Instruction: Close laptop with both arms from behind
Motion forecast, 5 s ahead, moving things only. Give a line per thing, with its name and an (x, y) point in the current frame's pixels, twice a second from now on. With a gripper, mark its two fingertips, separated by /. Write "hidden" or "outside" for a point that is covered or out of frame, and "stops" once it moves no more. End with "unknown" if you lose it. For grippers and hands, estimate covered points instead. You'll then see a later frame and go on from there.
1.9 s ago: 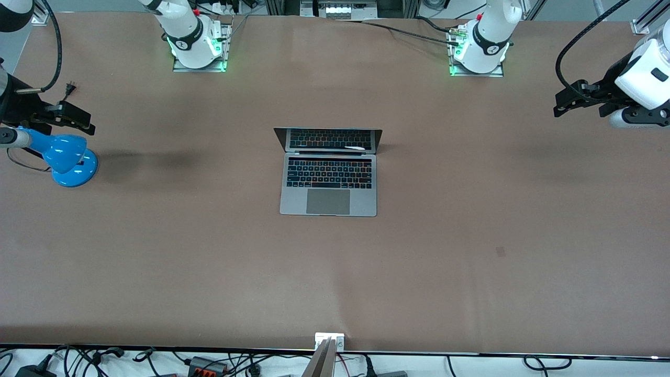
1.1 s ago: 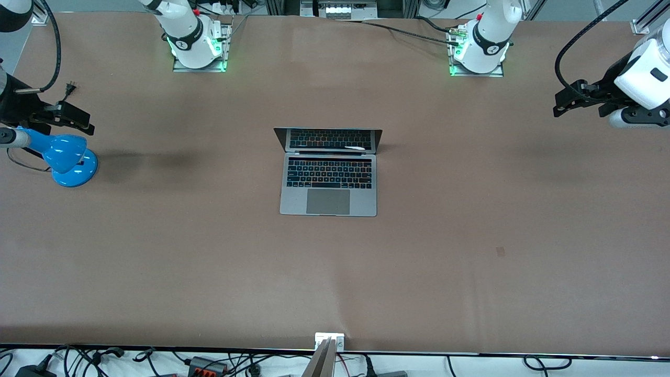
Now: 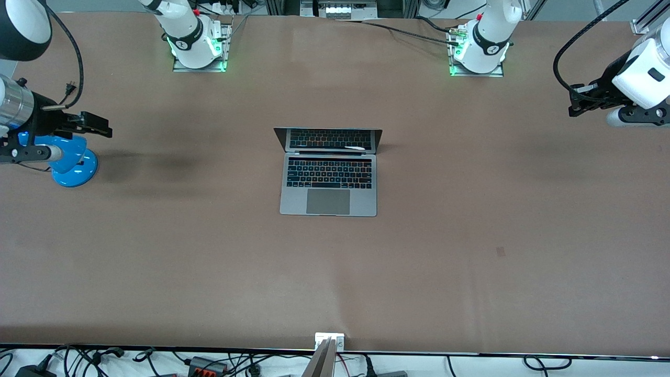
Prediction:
robot's left gripper: (570, 113)/(571, 113) (570, 106)/(570, 106) (567, 102)/(568, 102) (548, 102)/(548, 102) (502, 106)/(502, 107) (428, 109)/(428, 109) (393, 111)/(394, 111) (375, 110)/(375, 110) (368, 124)/(369, 124) (367, 130)/(367, 130) (366, 138)/(366, 138)
robot's right gripper: (72, 135)/(109, 134) (93, 129)/(102, 129) (102, 121)/(102, 121) (136, 101)/(136, 101) (207, 114)/(207, 114) (252, 114)/(252, 114) (275, 120)/(276, 120) (289, 124)/(289, 124) (293, 130)/(293, 130) (296, 136)/(296, 136) (298, 146)/(298, 145)

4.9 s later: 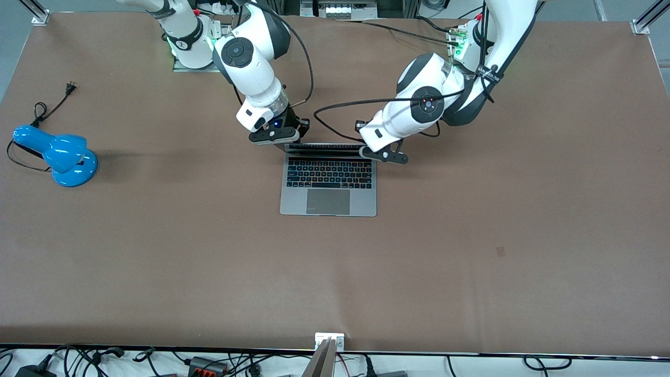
robot's left gripper: (366, 136)/(366, 136) (367, 147)/(367, 147) (365, 158)/(365, 158) (363, 169)/(364, 169) (363, 173)/(364, 173) (365, 179)/(365, 179) (364, 183)/(364, 183) (364, 183)/(364, 183) (364, 183)/(364, 183) (375, 188)/(375, 188) (441, 184)/(441, 184)
robot's right gripper: (298, 144)/(298, 144) (298, 157)/(298, 157) (298, 170)/(299, 170) (294, 181)/(295, 181) (293, 187)/(294, 187) (295, 188)/(296, 188) (300, 192)/(300, 192) (304, 191)/(305, 191) (302, 187)/(303, 187) (272, 179)/(273, 178) (199, 161)/(224, 158)

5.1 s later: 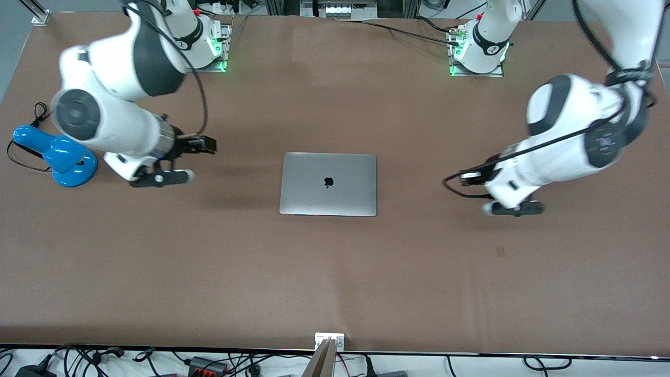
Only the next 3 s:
robot's left gripper: (462, 183)/(463, 183) (526, 158)/(530, 157) (540, 139)/(555, 137) (521, 135)/(549, 132) (525, 132)/(565, 127) (522, 123)/(562, 117) (523, 122)/(563, 117)
robot's right gripper: (180, 153)/(210, 151) (81, 124)/(119, 123) (20, 113)/(66, 111) (44, 116)/(85, 117) (50, 119)/(90, 119) stops

